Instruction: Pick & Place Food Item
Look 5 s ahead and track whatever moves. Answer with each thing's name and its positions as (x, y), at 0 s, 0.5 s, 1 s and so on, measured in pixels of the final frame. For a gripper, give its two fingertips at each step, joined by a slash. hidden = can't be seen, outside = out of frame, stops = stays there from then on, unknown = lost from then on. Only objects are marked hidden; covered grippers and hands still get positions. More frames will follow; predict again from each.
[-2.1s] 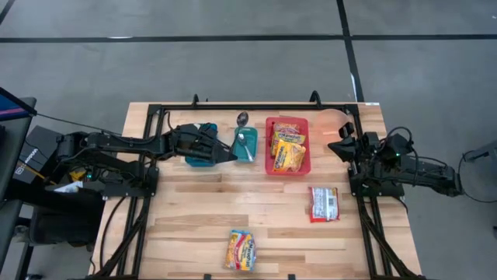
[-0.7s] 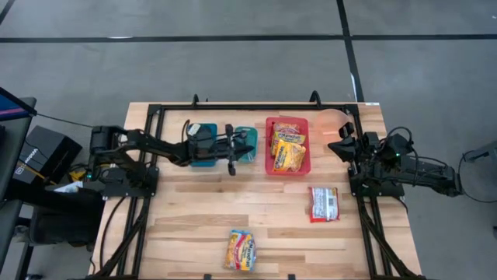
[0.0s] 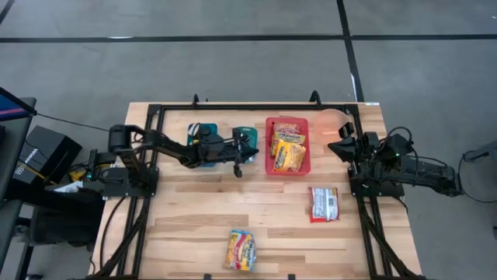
robot's left gripper: (259, 150)/(259, 150) (256, 146)/(256, 146) (256, 150)/(256, 150) (256, 154)/(256, 154) (256, 156)/(256, 155) (257, 158)/(257, 156) (260, 160)/(260, 156) (264, 155)/(264, 155) (261, 167)/(261, 167) (259, 170)/(259, 170) (236, 195)/(236, 195)

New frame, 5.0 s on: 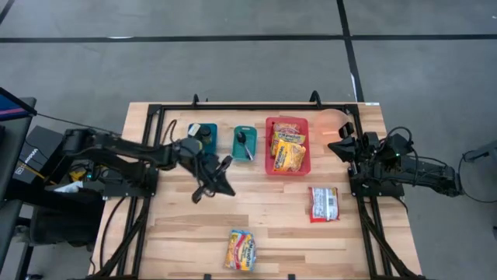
robot's left gripper: (236, 195)/(236, 195) (235, 204)/(235, 204) (244, 218)/(244, 218) (248, 223)/(248, 223) (254, 222)/(249, 231) (256, 226)/(251, 234) (253, 230)/(248, 237) (254, 231)/(249, 238) (257, 234)/(252, 242) (258, 232)/(253, 239) (254, 233)/(250, 239)

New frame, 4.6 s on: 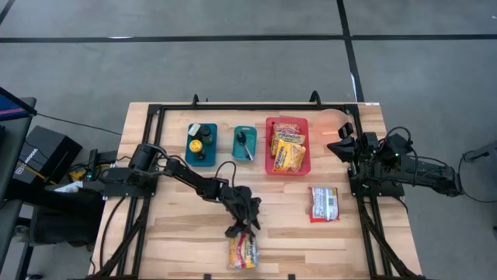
blue and yellow ramen packet: (243, 250) (244, 250) (245, 250) (246, 250) (252, 247) (264, 213) (269, 184) (269, 176) (268, 172) (268, 170) (268, 174)
robot's left gripper: (259, 232)/(254, 238) (253, 234)/(250, 239) (252, 236)/(251, 238) (252, 237)/(252, 237) (256, 236)/(256, 236) (263, 210)/(263, 210) (266, 177)/(266, 177) (264, 171)/(264, 171) stops
robot's right gripper: (327, 145)/(327, 145) (327, 145)/(327, 145) (327, 145)/(327, 145) (327, 145)/(327, 145) (327, 145)/(327, 145) (327, 145)/(327, 145) (327, 145)/(327, 145) (327, 145)/(327, 145) (332, 143)/(332, 143) (309, 151)/(309, 151) (296, 168)/(295, 167)

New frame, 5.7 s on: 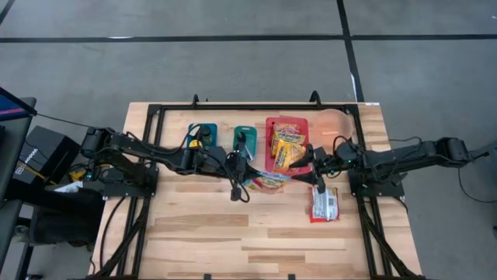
blue and yellow ramen packet: (267, 181) (266, 180) (266, 180) (266, 178) (266, 178) (266, 178) (266, 178) (267, 176) (272, 167) (277, 160) (282, 157)
robot's left gripper: (263, 174)/(263, 174) (262, 175)/(262, 175) (262, 175)/(262, 175) (262, 175)/(262, 175) (262, 175)/(262, 175) (262, 174)/(262, 175) (259, 165)/(259, 177) (249, 156)/(249, 169) stops
robot's right gripper: (291, 177)/(289, 167) (286, 182)/(283, 172) (281, 181)/(279, 171) (278, 180)/(277, 174) (278, 178)/(277, 174) (278, 177)/(277, 175) (278, 176)/(277, 175) (277, 175)/(277, 174) (277, 166)/(277, 165) (287, 158)/(287, 158) (298, 152)/(298, 152)

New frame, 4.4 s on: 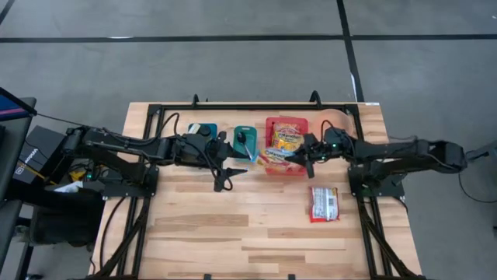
blue and yellow ramen packet: (276, 160) (281, 158) (286, 155) stops
robot's right gripper: (284, 159)/(284, 158) (297, 153)/(297, 152) (300, 154)/(300, 153) (300, 155)/(301, 152) (300, 149)/(302, 144) (307, 144)/(309, 140) (326, 161)/(329, 158) (333, 166)/(334, 163) (328, 174)/(329, 171) (328, 180)/(332, 178) (330, 189)/(333, 188)

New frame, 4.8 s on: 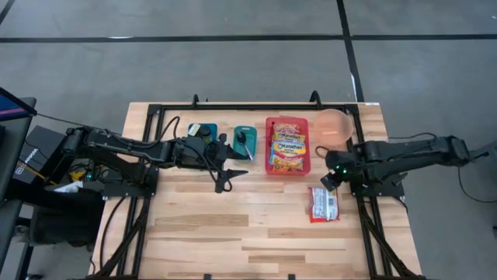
red and white ramen packet: (324, 205) (324, 205) (324, 205) (321, 205) (309, 207) (297, 210) (292, 211) stops
robot's right gripper: (328, 184)/(332, 182) (336, 196)/(336, 195) (343, 202)/(343, 202) (340, 198)/(340, 198) (317, 204)/(317, 204) (307, 205)/(307, 205) (315, 215)/(315, 215) (312, 220)/(312, 220) (311, 201)/(311, 201) (312, 194)/(312, 194) (312, 194)/(312, 194)

